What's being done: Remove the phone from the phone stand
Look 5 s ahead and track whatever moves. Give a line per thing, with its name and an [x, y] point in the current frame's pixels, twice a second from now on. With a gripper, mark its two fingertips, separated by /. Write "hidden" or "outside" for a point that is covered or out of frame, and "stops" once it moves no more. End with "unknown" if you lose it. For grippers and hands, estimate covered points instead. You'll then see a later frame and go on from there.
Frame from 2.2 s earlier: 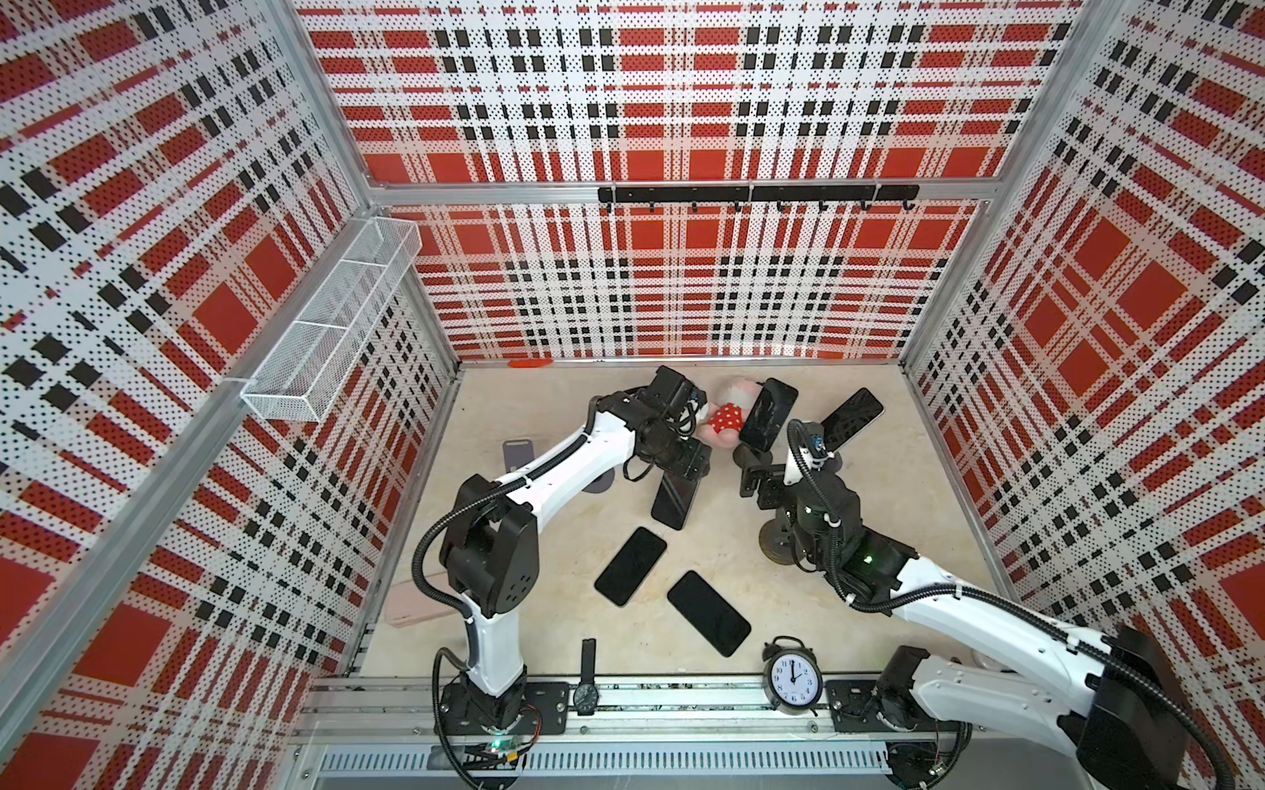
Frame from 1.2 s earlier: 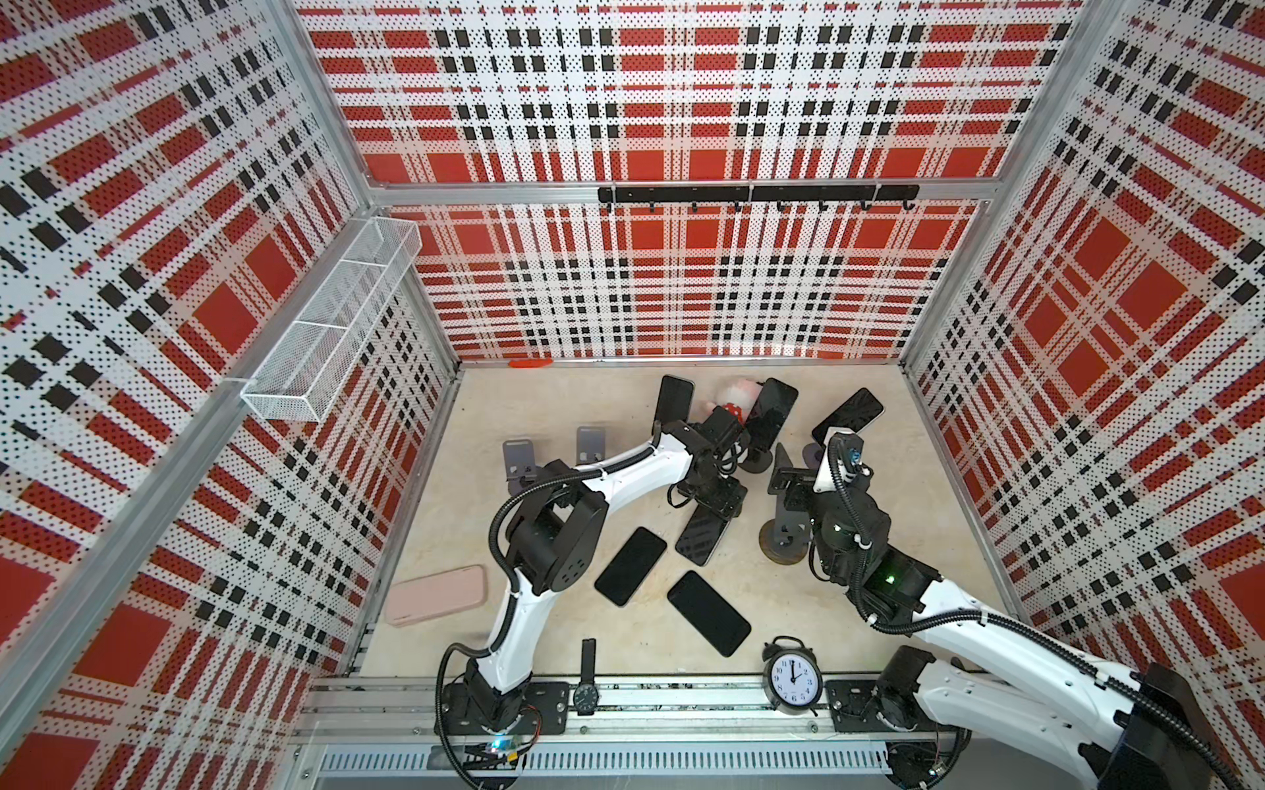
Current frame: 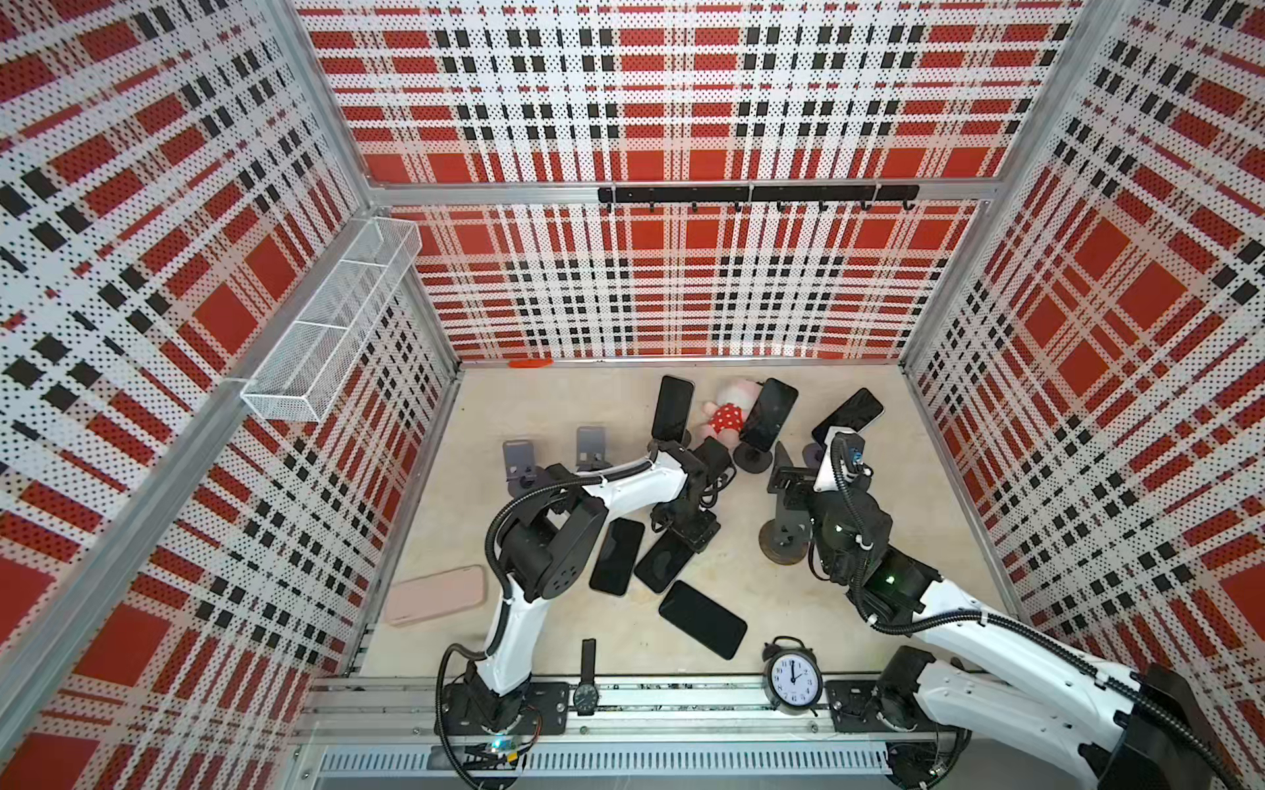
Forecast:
robot's left gripper: [674, 528]/[703, 549] [663, 537]/[691, 559] [661, 538]/[689, 560] [661, 538]/[689, 561] [660, 538]/[688, 561] [659, 536]/[688, 560] [659, 537]/[689, 561] [658, 536]/[689, 561] [650, 515]/[689, 541] [652, 428]/[698, 441] [616, 446]/[661, 449]
robot's right gripper: [779, 444]/[836, 449] [777, 445]/[834, 449] [774, 445]/[831, 449] [774, 446]/[830, 449] [772, 446]/[828, 449] [771, 451]/[826, 453] [773, 449]/[829, 451] [774, 448]/[830, 451] [773, 449]/[828, 453] [785, 437]/[839, 449] [840, 417]/[887, 448]

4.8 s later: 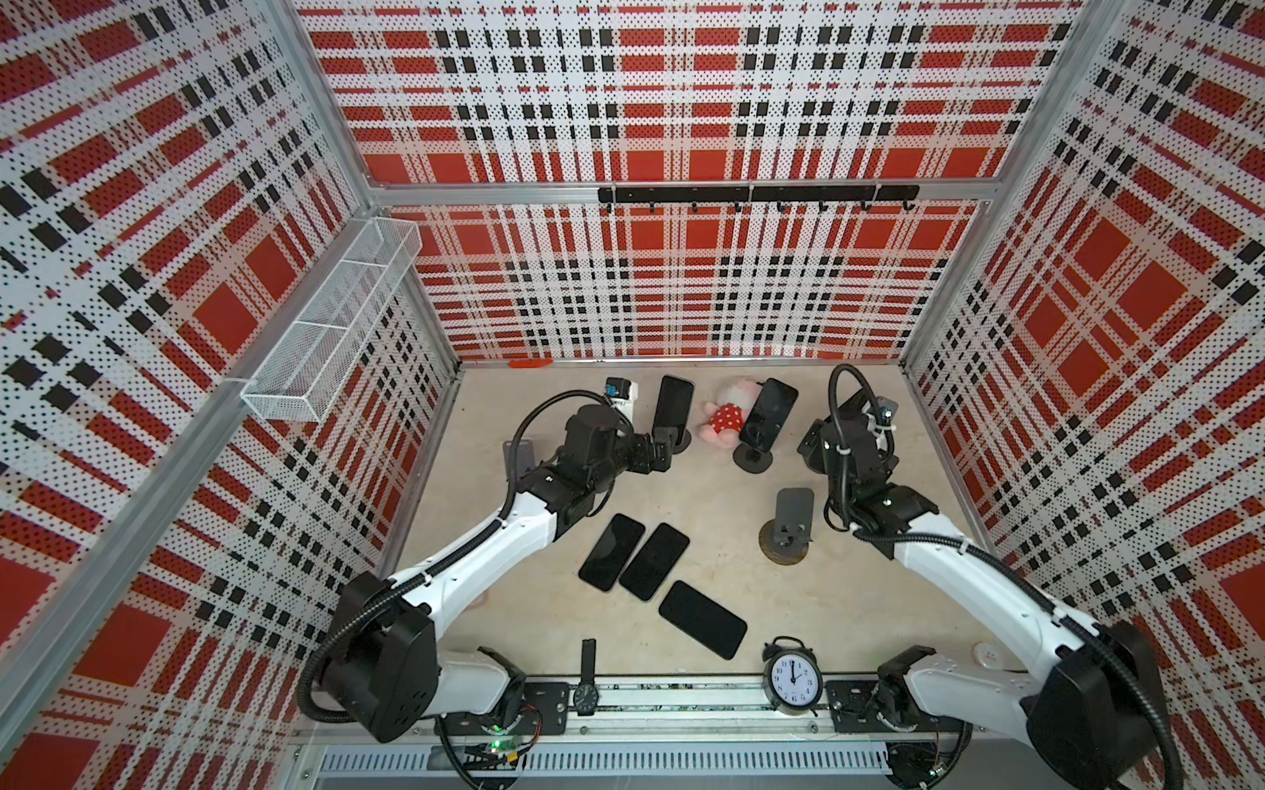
robot's left gripper: [630, 426]/[677, 433] [600, 455]/[647, 458] [570, 482]/[619, 485] stops
robot's right gripper: [820, 423]/[870, 449] [858, 415]/[902, 451] [860, 398]/[900, 435] [857, 387]/[893, 422] [857, 393]/[890, 427] [861, 391]/[893, 425] [855, 391]/[886, 424] [850, 393]/[881, 425] [848, 407]/[878, 431] [848, 400]/[880, 422] [843, 399]/[877, 417]

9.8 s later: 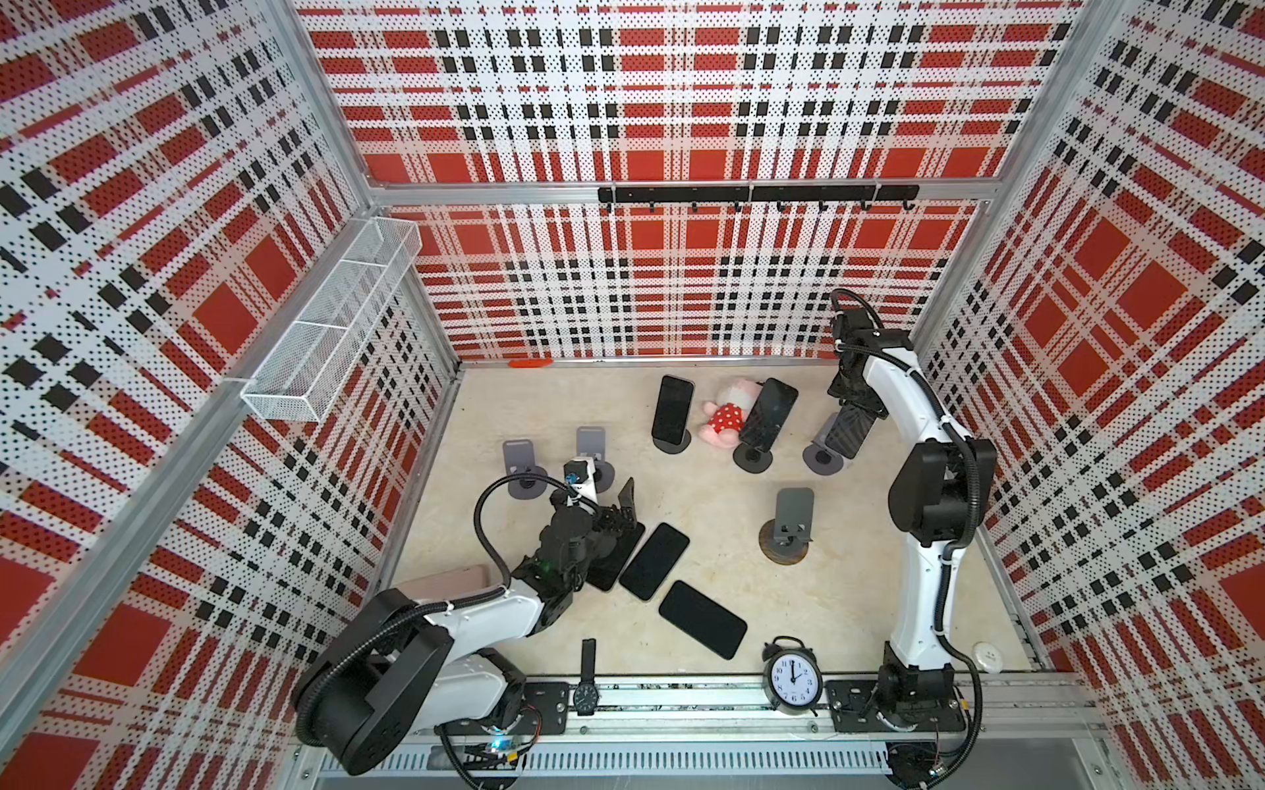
black phone: [852, 425] [848, 429] [834, 448] [800, 456] [754, 468] [734, 498] [738, 537] [746, 568] [753, 587] [757, 594] [757, 596]
robot's right gripper: [850, 394]/[884, 410] [842, 397]/[878, 409] [821, 416]/[860, 423] [785, 423]/[824, 426] [733, 431]/[771, 428] [707, 479]/[743, 469] [707, 520]/[740, 504] [717, 553]/[749, 535] [719, 572]/[750, 551] [722, 580]/[752, 559] [724, 582]/[754, 562]

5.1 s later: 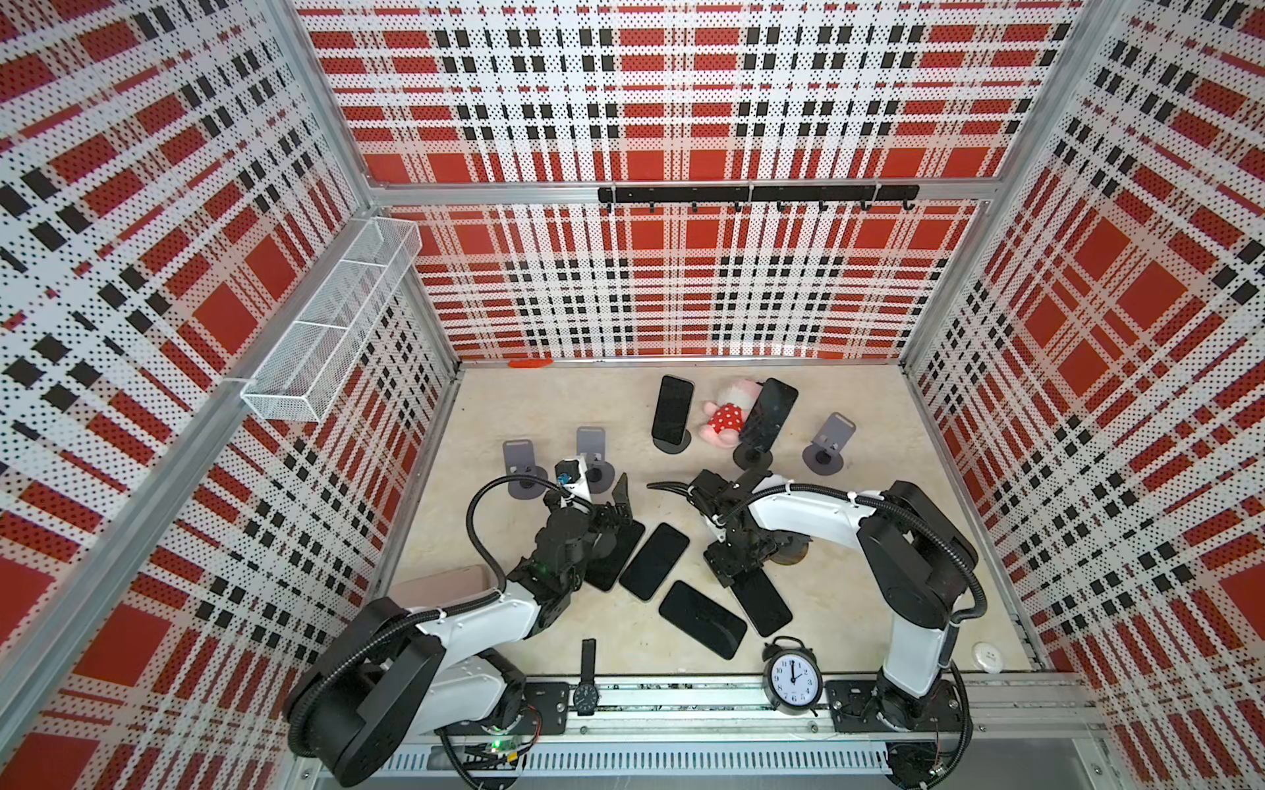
robot's right gripper: [724, 583]/[755, 563] [727, 581]/[759, 563] [727, 581]/[759, 563] [727, 581]/[759, 562] [726, 581]/[758, 562] [726, 581]/[758, 562] [725, 582]/[759, 562] [725, 582]/[759, 562] [721, 575]/[755, 555] [706, 451]/[748, 449] [767, 385]/[812, 409]

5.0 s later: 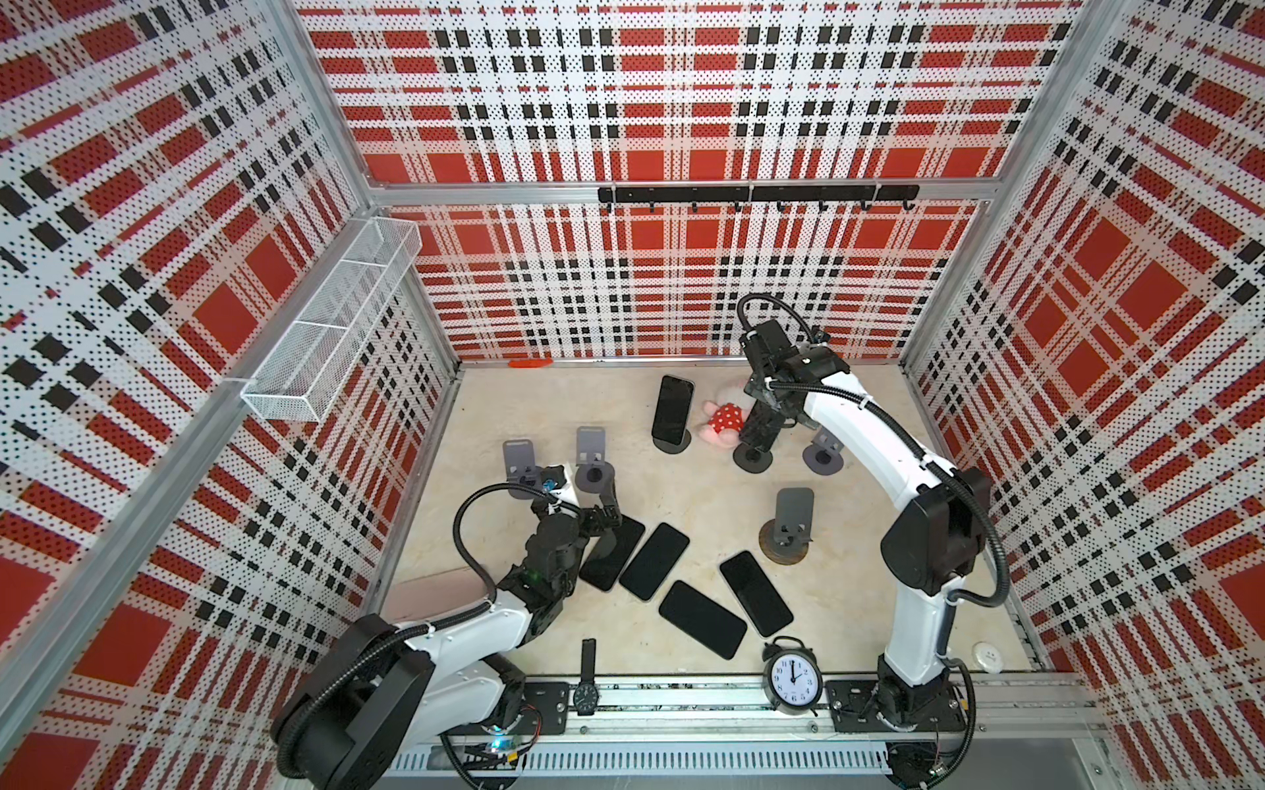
black phone: [767, 413] [767, 413] [767, 413] [767, 413] [766, 414] [763, 418] [764, 419] [766, 417] [767, 411] [746, 433] [735, 476]
robot's right gripper: [768, 384]/[812, 409] [772, 376]/[815, 401] [769, 379]/[811, 401] [763, 379]/[806, 399] [761, 385]/[801, 401] [764, 385]/[797, 398] [760, 385]/[794, 397] [762, 385]/[796, 394] [763, 376]/[799, 385] [723, 393]/[762, 395] [716, 459]/[753, 454]

